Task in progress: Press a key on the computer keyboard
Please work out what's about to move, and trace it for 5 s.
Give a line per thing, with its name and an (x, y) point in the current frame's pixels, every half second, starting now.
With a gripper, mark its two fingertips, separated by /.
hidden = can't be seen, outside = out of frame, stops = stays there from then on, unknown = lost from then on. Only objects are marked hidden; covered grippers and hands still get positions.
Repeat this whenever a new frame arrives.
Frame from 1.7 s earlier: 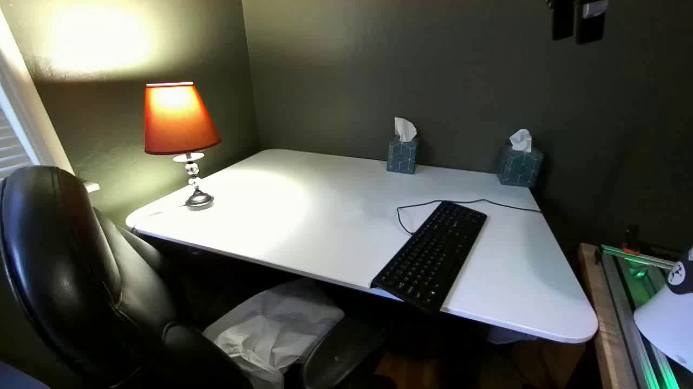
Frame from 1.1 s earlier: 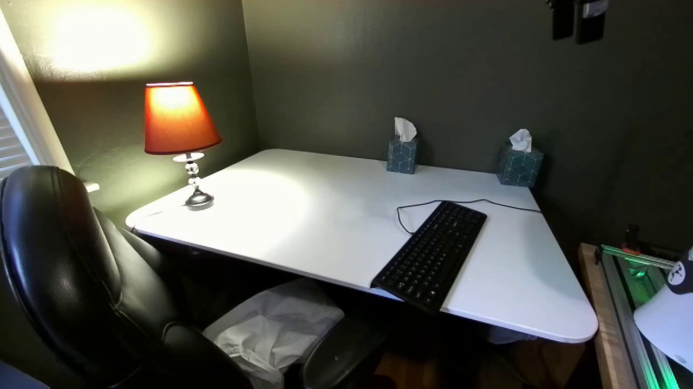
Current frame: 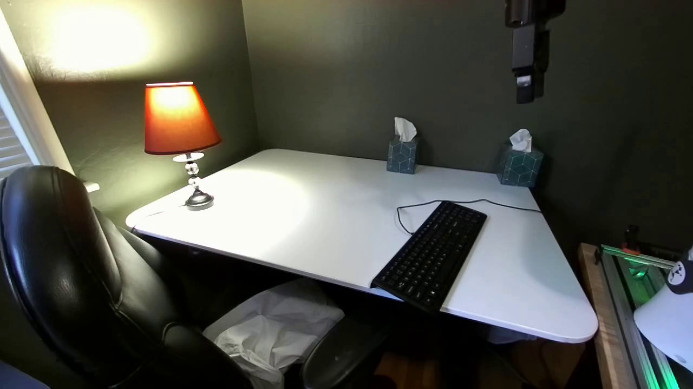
gripper: (535, 98)/(526, 104) (525, 141)/(501, 142) (532, 162)/(504, 161) (520, 164)/(490, 158) (489, 174)/(457, 164) (474, 190)/(446, 183) (462, 199)/(453, 197) (455, 202)/(455, 202) (452, 207)/(452, 207) (451, 211)/(451, 211) (454, 213)/(454, 213)

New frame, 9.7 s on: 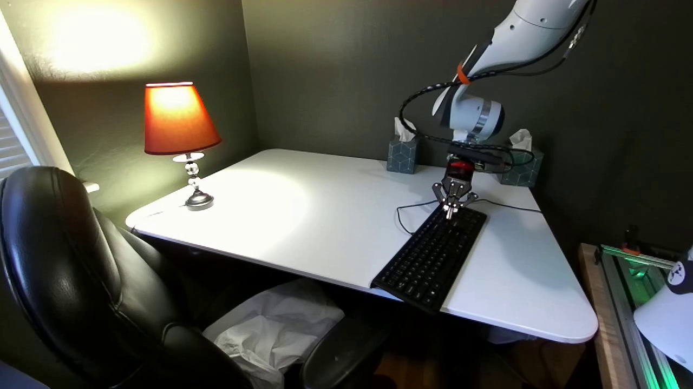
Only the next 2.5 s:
gripper: (449, 221)/(449, 221) (449, 218)/(448, 218) (458, 216)/(438, 210) (464, 209)/(433, 199) (460, 202)/(429, 193) (462, 194)/(431, 189)

